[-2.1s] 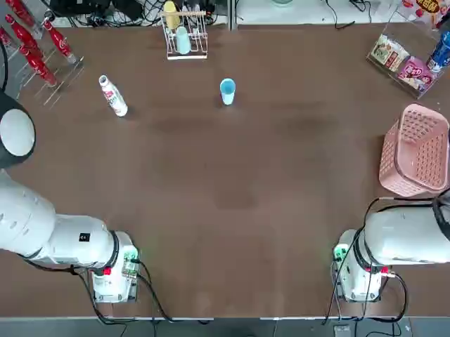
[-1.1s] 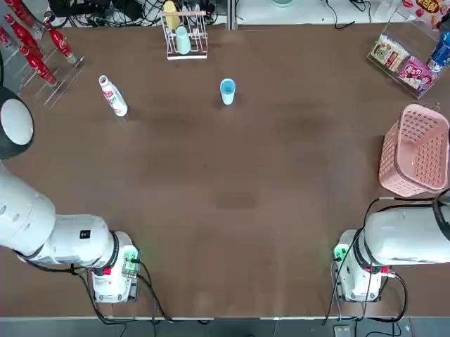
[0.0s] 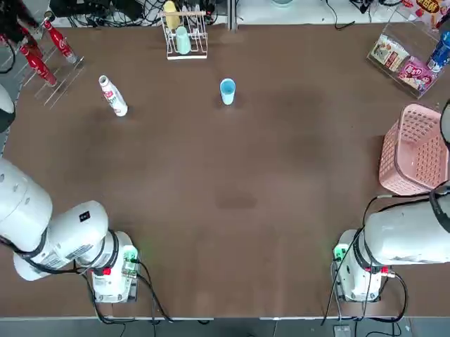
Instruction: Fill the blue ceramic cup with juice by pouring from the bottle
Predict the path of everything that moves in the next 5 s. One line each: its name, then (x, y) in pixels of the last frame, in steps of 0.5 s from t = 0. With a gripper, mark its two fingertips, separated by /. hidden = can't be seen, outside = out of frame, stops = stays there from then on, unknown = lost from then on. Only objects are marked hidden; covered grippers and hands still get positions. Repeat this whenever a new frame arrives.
white juice bottle with pink label: (114, 97) (114, 97) (114, 97) (114, 97) (114, 97) (115, 97) (115, 97) (115, 96) (118, 93) (127, 84) (141, 73)
left gripper: (38, 25)/(30, 44) (70, 55)/(66, 73) (95, 75)/(89, 93) (103, 83)/(97, 103) (110, 88)/(104, 109) (119, 90)/(112, 109) (123, 91)/(118, 108) (124, 91)/(121, 106) (122, 82)/(123, 101) (131, 72)/(132, 92) (145, 62)/(146, 82)
right gripper: (361, 11)/(362, 1) (317, 31)/(322, 13) (270, 55)/(276, 35) (256, 76)/(261, 57) (246, 92)/(250, 73) (241, 100)/(245, 80) (239, 98)/(243, 79) (240, 97)/(244, 78) (238, 96)/(243, 77) (238, 97)/(242, 77) (237, 100)/(240, 81)

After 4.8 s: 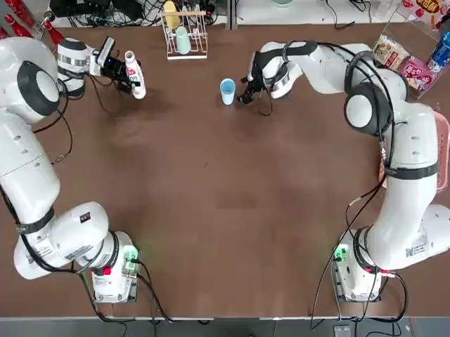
white juice bottle with pink label: (135, 75) (151, 70) (166, 66) (180, 63) (190, 69) (195, 71) (198, 71) (202, 73) stops
left gripper: (139, 64)/(140, 84) (155, 60)/(155, 79) (170, 56)/(171, 75) (184, 54)/(185, 72) (193, 59)/(192, 78) (197, 61)/(197, 81) (199, 62)/(201, 80) (202, 62)/(205, 82) (202, 62)/(205, 83) stops
right gripper: (238, 100)/(241, 80) (235, 101)/(238, 82) (233, 103)/(236, 85) (231, 104)/(233, 87) stops

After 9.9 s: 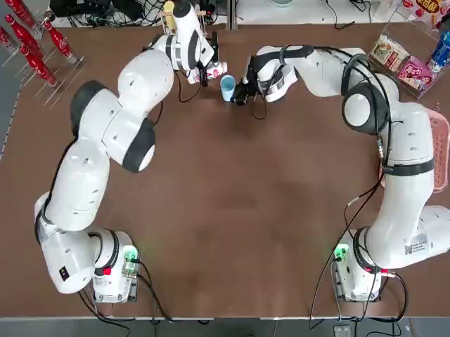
white juice bottle with pink label: (207, 72) (206, 67) (189, 60) (173, 53) (137, 57) (124, 71) (120, 88) (120, 94) (122, 97) stops
left gripper: (204, 65)/(205, 86) (203, 60)/(205, 81) (189, 52)/(190, 72) (174, 44)/(175, 64) (141, 48)/(142, 68) (128, 60)/(130, 80) (123, 77)/(126, 96) (124, 82)/(126, 101) (125, 85)/(128, 104) (127, 88)/(128, 107) (128, 87)/(126, 108)
right gripper: (231, 101)/(233, 86) (231, 102)/(233, 86) (237, 94)/(240, 78) (243, 87)/(247, 69) (268, 64)/(271, 40) (291, 50)/(292, 25) (305, 38)/(308, 19) (309, 33)/(311, 17) (311, 30)/(311, 16) (312, 27)/(310, 15) outside

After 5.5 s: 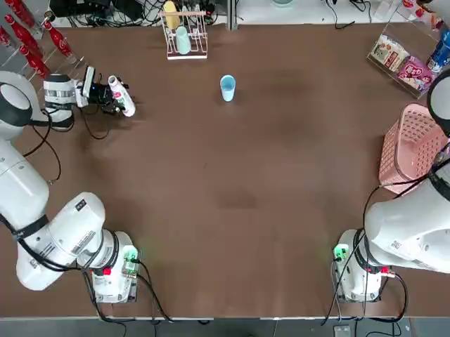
left gripper: (129, 86)/(124, 109) (116, 77)/(118, 107) (110, 75)/(108, 103) (103, 48)/(99, 72) (100, 24)/(95, 45) (108, 14)/(104, 32) outside outside outside outside outside

